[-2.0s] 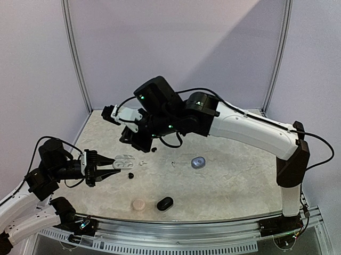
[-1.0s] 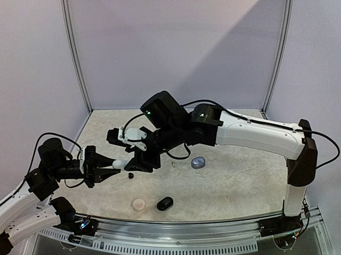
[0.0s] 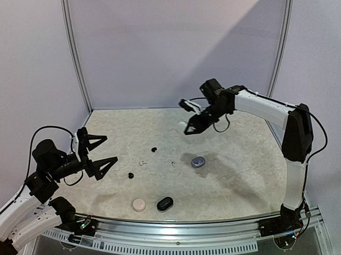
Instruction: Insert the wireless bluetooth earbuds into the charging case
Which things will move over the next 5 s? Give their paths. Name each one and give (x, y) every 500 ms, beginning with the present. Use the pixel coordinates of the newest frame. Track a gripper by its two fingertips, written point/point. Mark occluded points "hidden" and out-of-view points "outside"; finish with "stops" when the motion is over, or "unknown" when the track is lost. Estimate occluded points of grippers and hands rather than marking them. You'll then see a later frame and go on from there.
white charging case: (184, 126) (229, 150) (232, 151) (232, 151) (232, 151) (232, 151) (232, 151) (232, 151) (232, 151) (232, 151) hidden
robot's left gripper: (106, 138)/(117, 159) (105, 137)/(116, 157) (105, 136)/(116, 157) (102, 134)/(114, 153) (94, 129)/(108, 146) (93, 130)/(107, 148) (93, 130)/(107, 148) (94, 131)/(107, 149) (94, 131)/(107, 150) (94, 131)/(107, 150) (89, 130)/(101, 142)
robot's right gripper: (186, 133)/(188, 131) (229, 152)/(232, 153) (231, 152)/(241, 151) (207, 128)/(221, 123) (126, 192)/(138, 176) (127, 204)/(136, 189) (137, 203)/(146, 188) (148, 206)/(156, 188) (143, 204)/(153, 190) (146, 202)/(153, 194) (147, 193)/(153, 183)

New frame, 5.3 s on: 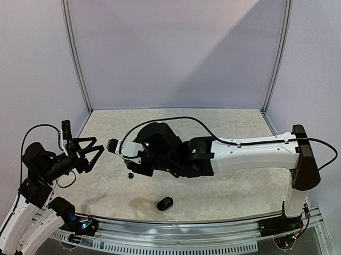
round pink charging case: hidden hidden hidden hidden (107, 152) (107, 152) (106, 151) (105, 137) (103, 133) (101, 140) (101, 143)
robot's left gripper: (96, 139)/(103, 148) (102, 144)/(105, 152) (104, 143)/(105, 145) (102, 143)/(103, 145) (103, 148)/(104, 152) (104, 149)/(104, 153) (103, 144)/(105, 154) (104, 145)/(105, 151) (103, 144)/(104, 151) (102, 144)/(103, 149) (102, 146)/(102, 149)
robot's right gripper: (128, 160)/(132, 147) (112, 151)/(113, 136) (107, 153)/(107, 138) (107, 158)/(108, 127) (118, 159)/(118, 140) (111, 157)/(111, 151) (112, 153)/(113, 150) (110, 139)/(111, 137) (107, 138)/(108, 135) (106, 144)/(107, 142) (106, 146)/(106, 143)

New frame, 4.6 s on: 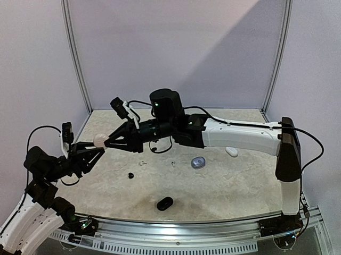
round pink charging case: (101, 141) (101, 144) (101, 149) (102, 153) (102, 149) (102, 146) stops
robot's left gripper: (103, 144)/(103, 149) (102, 146)/(102, 149) (103, 152)/(103, 156) (103, 157)/(103, 161) (103, 153)/(103, 157) (102, 150)/(103, 153) stops
robot's right gripper: (106, 144)/(107, 142) (106, 146)/(106, 143) (104, 149)/(107, 140) (102, 145)/(105, 138) (103, 146)/(106, 138) (121, 111)/(130, 106) (171, 133)/(175, 132) (178, 156)/(180, 155) (176, 161)/(178, 160) (171, 165)/(174, 164) (171, 163)/(176, 160)

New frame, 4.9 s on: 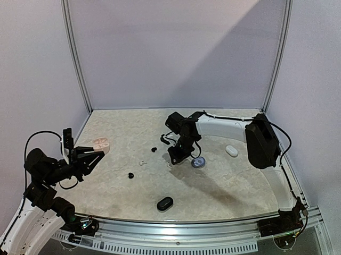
round pink charging case: (101, 146) (101, 146) (101, 146) (101, 146) (99, 144) (90, 135) (88, 133) (87, 132) (87, 132) (86, 131) (85, 129)
pale pink earbud: (169, 165) (169, 165) (169, 165) (169, 166) (160, 146) (100, 102) (88, 114) (84, 126) (85, 130) stops
robot's left gripper: (102, 149)/(103, 152) (102, 149)/(102, 153) (101, 149)/(102, 153) (101, 149)/(102, 153) (99, 147)/(100, 151) (91, 137)/(93, 141) (89, 137)/(91, 141) (88, 134)/(90, 139) stops
robot's right gripper: (172, 164)/(176, 161) (164, 161)/(171, 156) (166, 165)/(168, 163) (166, 165)/(167, 164) (156, 143)/(158, 142) (100, 93)/(102, 91) (86, 111)/(88, 108) (83, 124)/(84, 121) (85, 122)/(86, 120) (87, 124)/(88, 122) (87, 128)/(90, 121)

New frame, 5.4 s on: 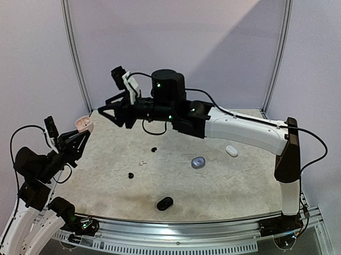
pale pink earbud: (142, 163) (142, 163) hidden hidden hidden hidden hidden hidden (181, 175) stops
robot's right gripper: (101, 110)/(108, 102) (129, 117)/(138, 112) (135, 160)/(144, 151) (136, 166)/(142, 159) (140, 164)/(143, 161) (148, 165)/(150, 163) (172, 172)/(174, 170) (177, 176)/(184, 173) (170, 166)/(180, 162) (175, 175)/(183, 171) (178, 175)/(181, 173)

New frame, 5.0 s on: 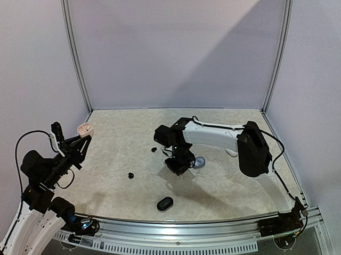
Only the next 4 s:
round pink charging case: (85, 131) (88, 133) (92, 137) (97, 147) stops
pale pink earbud: (87, 130) (91, 133) (95, 137) (99, 148) hidden hidden hidden hidden (102, 149)
pale pink earbud: (181, 176) (150, 146) (118, 124) (92, 146) (94, 150) (94, 150) hidden hidden (95, 150)
robot's left gripper: (87, 135)/(89, 137) (88, 136)/(90, 137) (93, 140)/(95, 143) (99, 150)/(100, 154) stops
robot's right gripper: (178, 175)/(181, 173) (175, 168)/(178, 167) (109, 111)/(112, 108) (87, 141)/(88, 137) (88, 144)/(89, 140) (91, 145)/(92, 140) (92, 150)/(93, 142) (89, 155)/(92, 141) (98, 102)/(100, 100)

